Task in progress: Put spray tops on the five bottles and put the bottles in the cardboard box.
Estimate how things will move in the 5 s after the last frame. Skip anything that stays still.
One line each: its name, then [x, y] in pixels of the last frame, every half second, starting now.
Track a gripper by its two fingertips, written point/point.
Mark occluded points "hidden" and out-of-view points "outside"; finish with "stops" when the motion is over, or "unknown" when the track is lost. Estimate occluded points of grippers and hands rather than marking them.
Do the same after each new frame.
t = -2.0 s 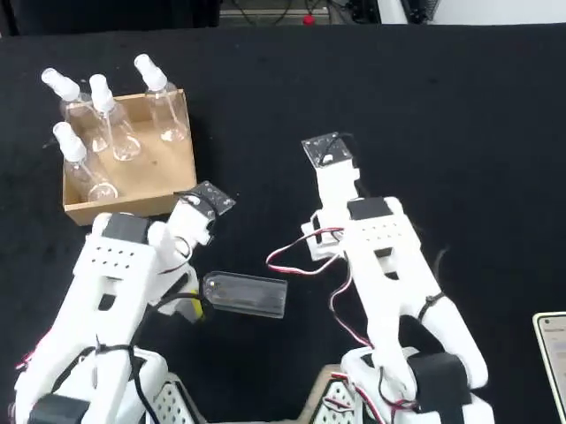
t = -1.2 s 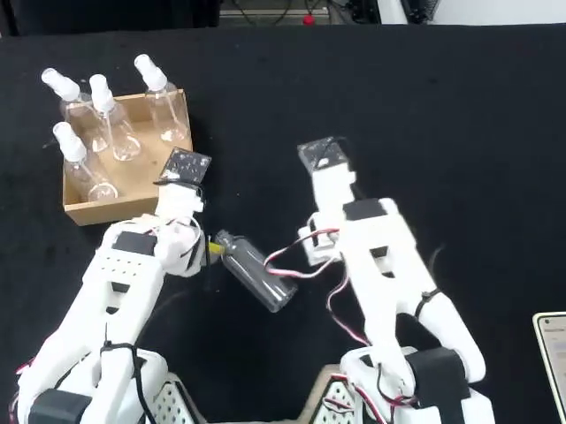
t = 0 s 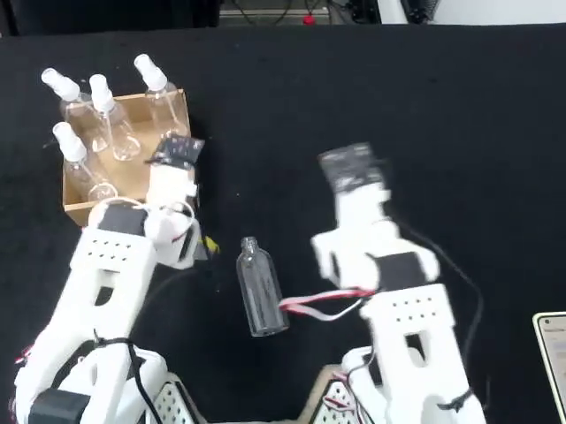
clear plastic bottle: [261, 289] [261, 289] [261, 289] [251, 290] [198, 288] [181, 301] [179, 307] [159, 300] [127, 289] [94, 278] [35, 310]
left gripper: [207, 251]/[218, 250] [241, 272]/[270, 273] [241, 278]/[297, 279] [231, 285]/[284, 292] [186, 272]/[229, 281] [172, 276]/[211, 288] [168, 280]/[209, 294] [146, 276]/[189, 290] [112, 267]/[157, 277] [77, 257]/[124, 265] [25, 278]/[62, 281]
right gripper: [345, 243]/[356, 241] [376, 228]/[385, 229] [374, 226]/[384, 226] [374, 226]/[384, 226] [374, 226]/[384, 226] [374, 226]/[384, 226] [374, 226]/[384, 226] [370, 227]/[380, 226] [364, 228]/[374, 227] [358, 228]/[368, 228] [289, 270]/[297, 264]

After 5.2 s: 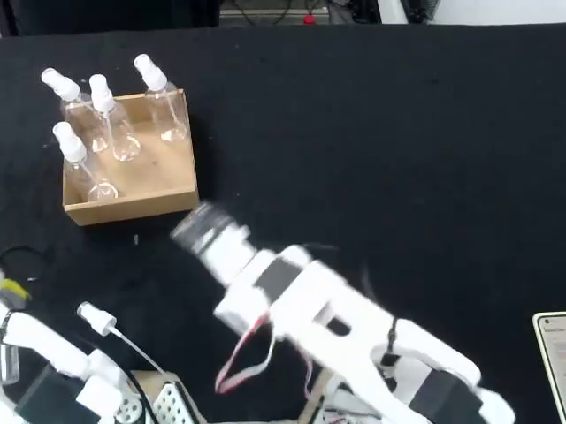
right gripper: [244, 297]/[252, 288] [178, 340]/[188, 326] [143, 352]/[155, 334] [133, 346]/[145, 328] [126, 345]/[136, 329] [126, 344]/[133, 334] [143, 335]/[148, 325] [144, 338]/[148, 327] [132, 347]/[136, 335] [135, 339]/[138, 328] [138, 330]/[141, 321]

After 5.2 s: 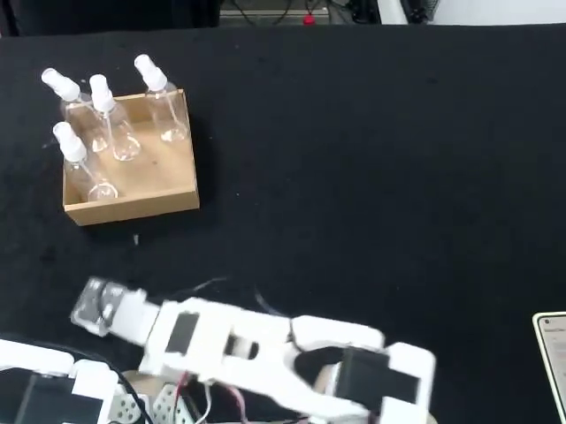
clear plastic bottle: hidden hidden hidden hidden hidden hidden [8, 338] [41, 317] [82, 291] [148, 255] [230, 211]
white spray top with tube: hidden [129, 284] [129, 284] [129, 284] [132, 280] [224, 254] [305, 249] hidden hidden hidden hidden
left gripper: outside outside outside outside outside outside [0, 293]/[27, 291] [29, 276]/[62, 274] [65, 254]/[105, 251] [130, 218]/[176, 220] [215, 173]/[264, 185]
right gripper: [139, 327]/[142, 318] [209, 285]/[215, 275] [186, 281]/[190, 272] [140, 287]/[141, 278] [125, 284]/[124, 275] [214, 253]/[218, 246] [295, 248]/[300, 241] [301, 242]/[307, 236] [289, 235]/[297, 229] [319, 200]/[328, 195] [376, 146]/[387, 142]

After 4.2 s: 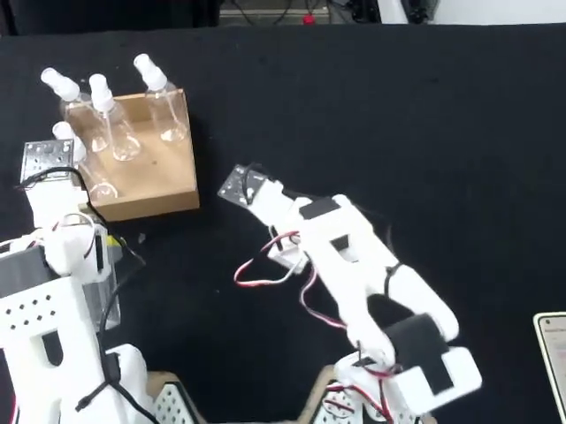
clear plastic bottle: [99, 281] [181, 237] [241, 200] [244, 196] [244, 195] [244, 195] [244, 197] [244, 198] [245, 200] stops
white spray top with tube: hidden hidden [405, 119] [332, 70] [270, 50] [253, 70] [244, 96] [236, 122] [241, 147] [247, 172] [246, 173]
left gripper: [80, 245]/[123, 242] [164, 200]/[211, 206] [226, 164]/[271, 177] [230, 161]/[274, 175] [229, 158]/[273, 172] [229, 158]/[273, 173] [228, 160]/[273, 174] [228, 162]/[272, 176] [228, 164]/[272, 178] stops
right gripper: [285, 232]/[293, 226] [342, 178]/[352, 174] [388, 103]/[406, 100] [322, 34]/[350, 26] [259, 11]/[289, 6] [239, 31]/[268, 26] [229, 59]/[257, 53] [218, 87]/[245, 79] [223, 115]/[249, 106] [228, 143]/[254, 132] [227, 144]/[253, 133]

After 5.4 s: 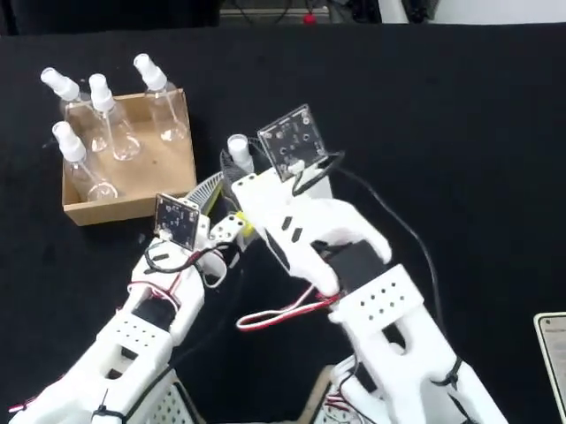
clear plastic bottle: [241, 206] [238, 202] [234, 199] [214, 185] [172, 149] [153, 127] [151, 137] [157, 144] [166, 152] [168, 161] [171, 169]
white spray top with tube: [241, 175] [235, 178] [230, 175] [206, 164] [160, 126] [143, 102] [143, 113] [149, 120] [159, 129] [161, 140] [164, 149]
left gripper: [224, 171]/[268, 185] [221, 167]/[265, 182] [217, 164]/[262, 177] [190, 154]/[238, 159] [142, 119]/[192, 116] [127, 95]/[173, 91] [126, 107]/[170, 102] [134, 114]/[177, 111] [143, 124]/[185, 121] [145, 134]/[187, 133] [148, 143]/[189, 142]
right gripper: [223, 149]/[248, 139] [226, 170]/[251, 159] [275, 147]/[287, 141] [284, 183]/[292, 178] [287, 199]/[294, 195] stops

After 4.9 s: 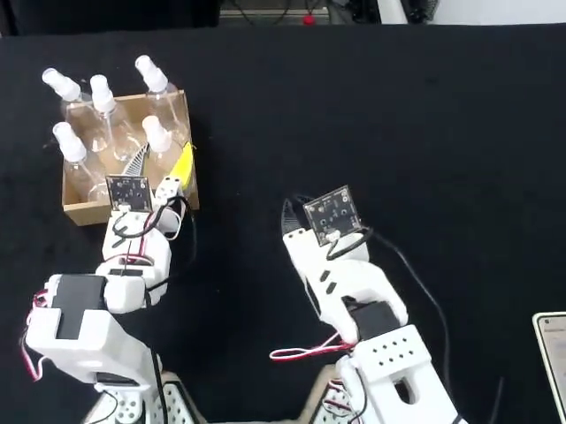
left gripper: [148, 143]/[189, 142] [148, 144]/[189, 143] [154, 155]/[204, 157] [151, 148]/[203, 149] [151, 153]/[203, 156] [136, 163]/[191, 165] [132, 155]/[141, 155] [134, 189]/[140, 188] [132, 216]/[138, 215] [130, 242]/[136, 242] [129, 258]/[135, 258]
right gripper: [287, 199]/[294, 195] [287, 199]/[294, 195] [287, 199]/[294, 195] [287, 199]/[294, 195] [287, 199]/[294, 195] [287, 199]/[294, 195] [287, 199]/[294, 195] [287, 199]/[294, 195] [303, 218]/[310, 215] [319, 238]/[327, 235] [329, 250]/[337, 246]

